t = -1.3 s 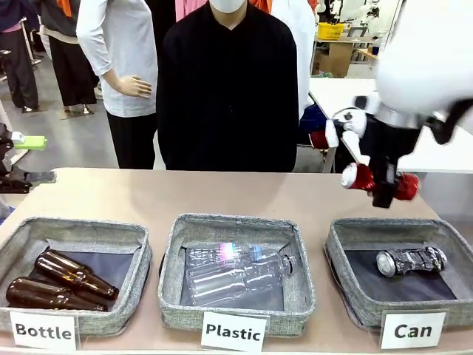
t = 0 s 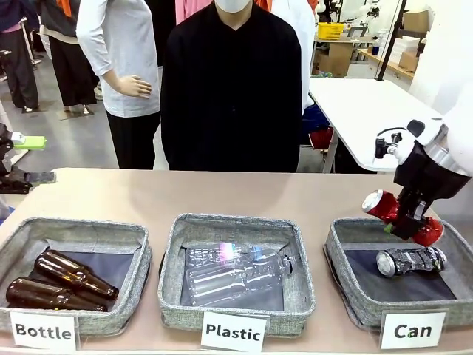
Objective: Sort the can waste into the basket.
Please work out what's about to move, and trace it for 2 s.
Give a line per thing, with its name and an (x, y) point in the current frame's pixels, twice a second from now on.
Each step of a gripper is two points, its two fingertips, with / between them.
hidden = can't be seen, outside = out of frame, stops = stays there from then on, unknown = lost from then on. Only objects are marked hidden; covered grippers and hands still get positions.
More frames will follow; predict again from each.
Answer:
crushed red can: (403, 217) (375, 275) (372, 283) stops
robot's right gripper: (390, 227)/(388, 234) (398, 217)/(392, 239) (394, 239)/(377, 251) (392, 211)/(396, 186) (388, 191)/(404, 154)

